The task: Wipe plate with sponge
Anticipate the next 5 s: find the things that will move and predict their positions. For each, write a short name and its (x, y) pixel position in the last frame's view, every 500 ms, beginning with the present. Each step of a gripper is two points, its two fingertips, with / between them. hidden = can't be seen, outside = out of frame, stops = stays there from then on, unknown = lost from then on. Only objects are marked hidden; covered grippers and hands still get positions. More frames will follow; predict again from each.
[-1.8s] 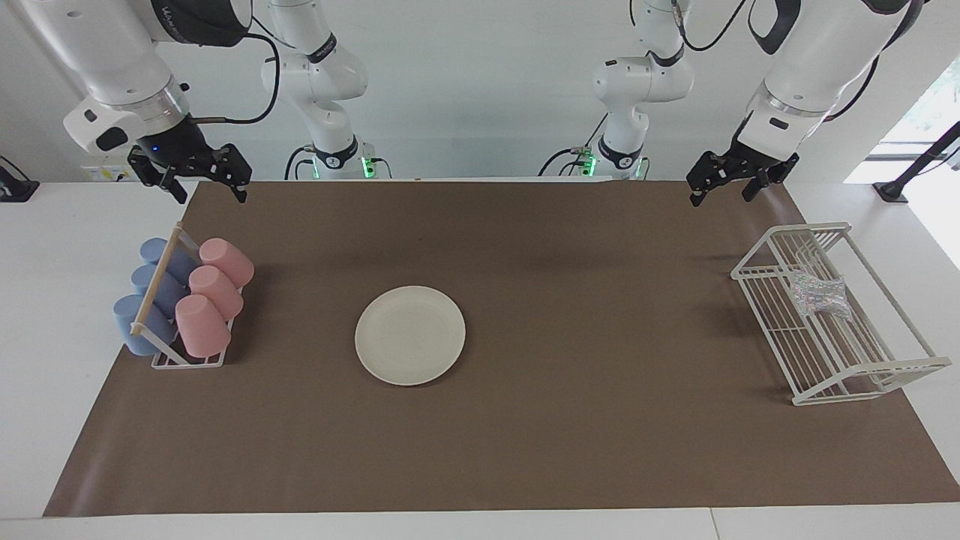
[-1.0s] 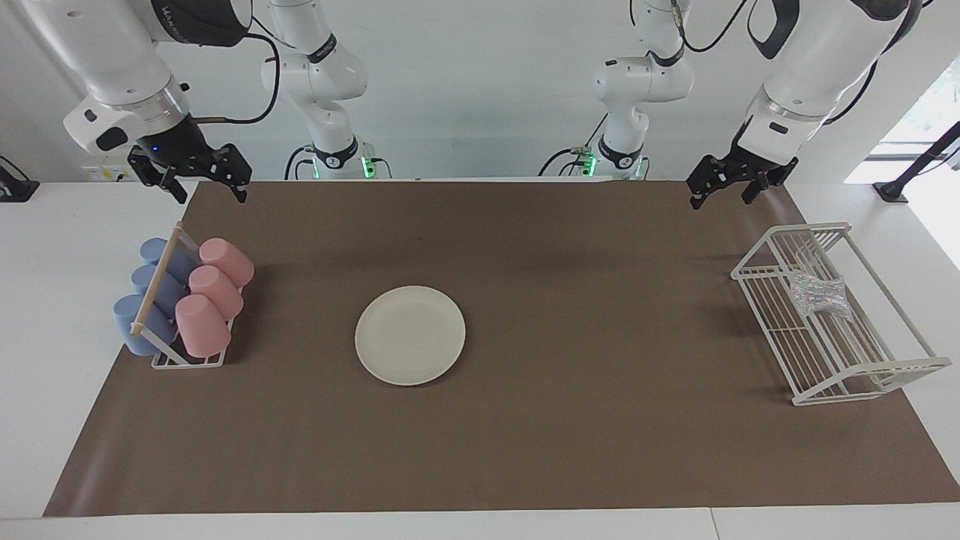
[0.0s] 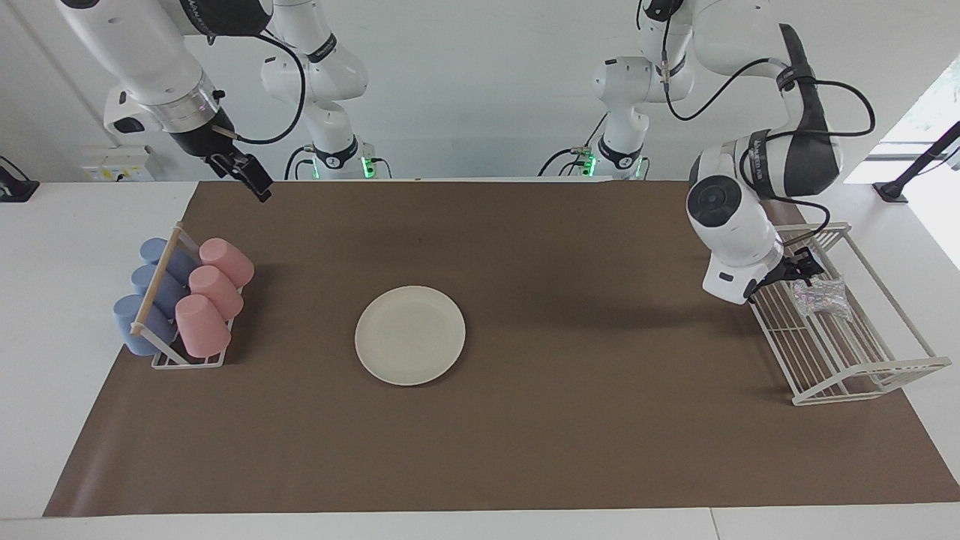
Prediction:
silver mesh sponge: (821, 295) (821, 295) (823, 297) (825, 296) hidden hidden (601, 175) (552, 173) (530, 168) stops
robot's left gripper: (755, 299)/(807, 282) (787, 319)/(838, 301) (807, 314)/(828, 307) (818, 311)/(819, 311) (795, 272)/(796, 271) (705, 207)/(706, 206) (625, 188)/(626, 188) (570, 177)/(571, 178) (547, 181)/(547, 182) stops
robot's right gripper: (226, 174)/(265, 198) (310, 146)/(331, 181) (340, 138)/(354, 176) (347, 135)/(360, 173) (363, 132)/(375, 170) (397, 134)/(400, 172) (453, 141)/(449, 175) (460, 142)/(457, 174) (494, 139)/(495, 169) (515, 144)/(519, 171) (519, 154)/(522, 174)

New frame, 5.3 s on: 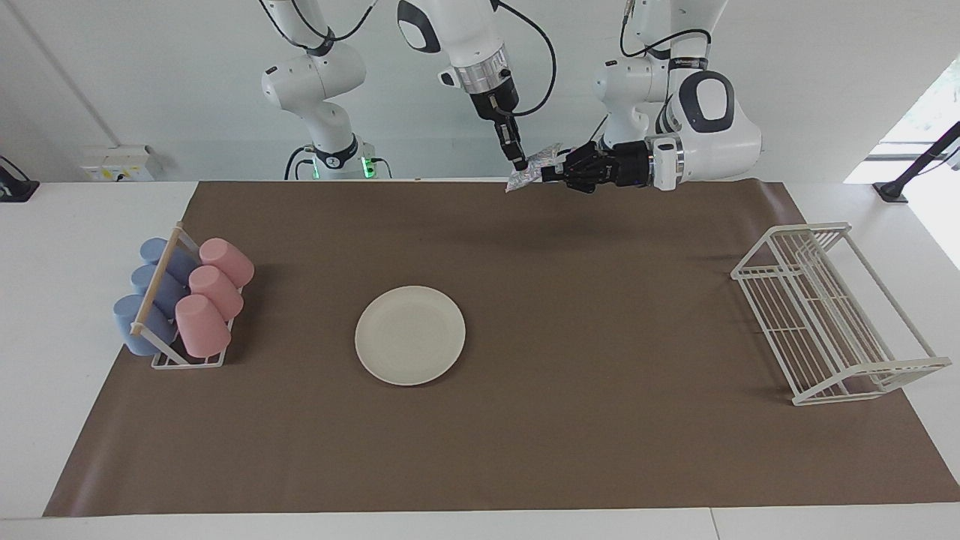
silver mesh sponge: (533, 168) (534, 168) (534, 168) (528, 175) (485, 230) (444, 287) (431, 310) (410, 325) (395, 334) (430, 326) (426, 331)
robot's left gripper: (543, 174)/(543, 175) (544, 173)/(544, 174) (544, 172)/(544, 175) (550, 158)/(551, 182) (552, 157)/(553, 183) (556, 171)/(565, 193) (593, 194)/(616, 210) (653, 223)/(690, 230) (676, 229)/(715, 234) stops
robot's right gripper: (521, 163)/(522, 170) (522, 167)/(522, 168) (522, 168)/(522, 168) (519, 168)/(519, 169) (470, 212)/(471, 212) (428, 299)/(428, 299) (421, 306)/(421, 307) (407, 330)/(407, 330) (379, 339)/(380, 339) (426, 329)/(426, 329) (396, 342)/(396, 343)

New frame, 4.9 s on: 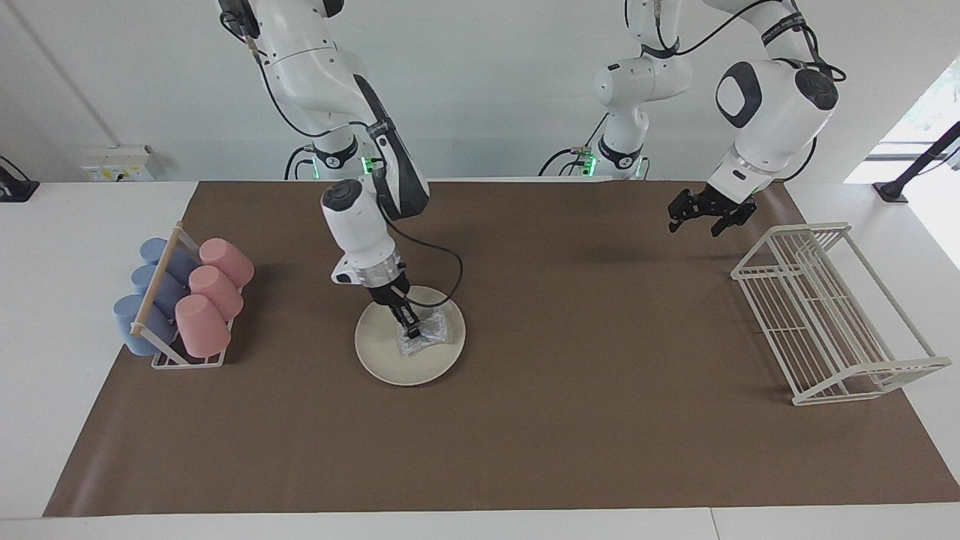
silver mesh sponge: (425, 332) (434, 326) (444, 321) (459, 308) (472, 223) (488, 177) (494, 180) (498, 186) stops
robot's left gripper: (673, 230)/(712, 234) (673, 230)/(712, 234) (673, 230)/(712, 234) (673, 230)/(712, 234) (637, 227)/(667, 231) (605, 197)/(618, 210) (579, 165)/(587, 190) (523, 157)/(539, 187) (513, 160)/(529, 189) (512, 172)/(517, 180) (518, 174)/(519, 175)
robot's right gripper: (410, 337)/(410, 338) (384, 346)/(384, 347) (442, 325)/(442, 325) (446, 314)/(447, 315) (453, 233)/(454, 234) (480, 168)/(480, 168) (480, 184)/(480, 185) stops

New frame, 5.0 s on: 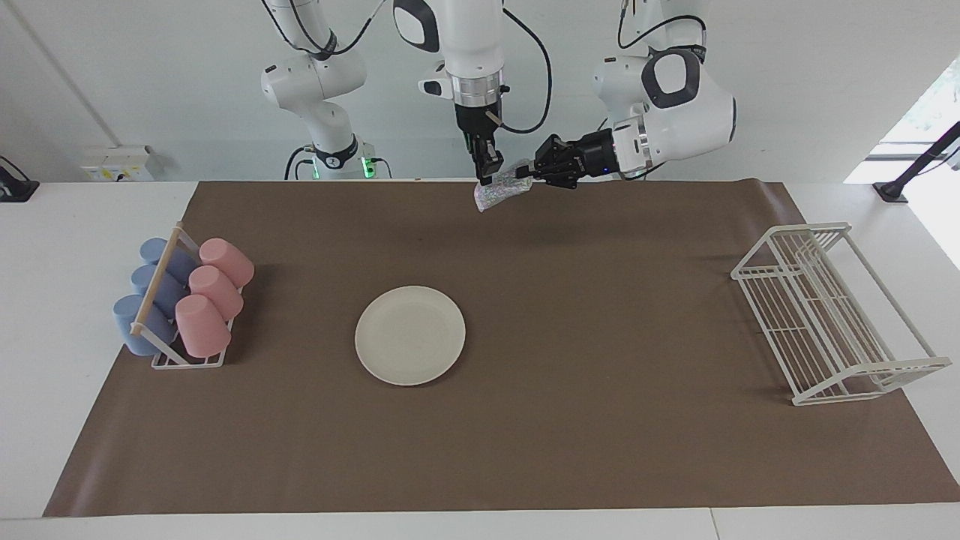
silver mesh sponge: (504, 186) (526, 202) (589, 227) (652, 236) (720, 249) (790, 268) (834, 284) (836, 293) (833, 296) (826, 297) (823, 297)
robot's left gripper: (519, 174)/(520, 175) (540, 188)/(541, 189) (597, 214)/(598, 214) (647, 224)/(649, 223) (734, 226)/(736, 225) (807, 249)/(810, 248) (811, 284)/(813, 283) (819, 287)/(820, 286) (814, 292)/(819, 289) (797, 303)/(830, 278) (782, 307)/(822, 277)
robot's right gripper: (483, 180)/(486, 185) (383, 169)/(416, 190) (287, 178)/(334, 190) (223, 192)/(276, 192) (199, 200)/(253, 198) (197, 193)/(250, 192) stops

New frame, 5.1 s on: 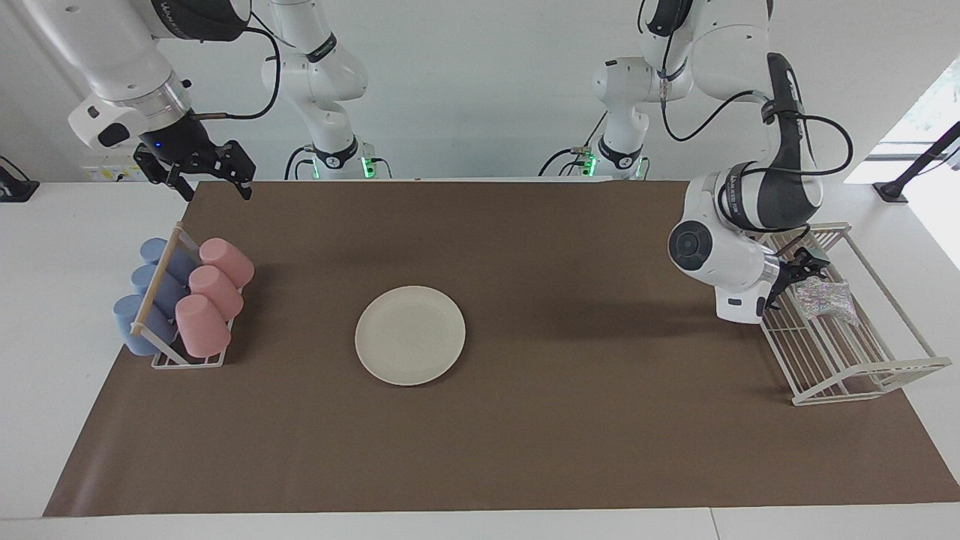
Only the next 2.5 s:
robot's left gripper: (779, 303)/(821, 274) (781, 271)/(830, 245) (730, 226)/(774, 209) (703, 193)/(749, 187) (701, 195)/(748, 190) unknown

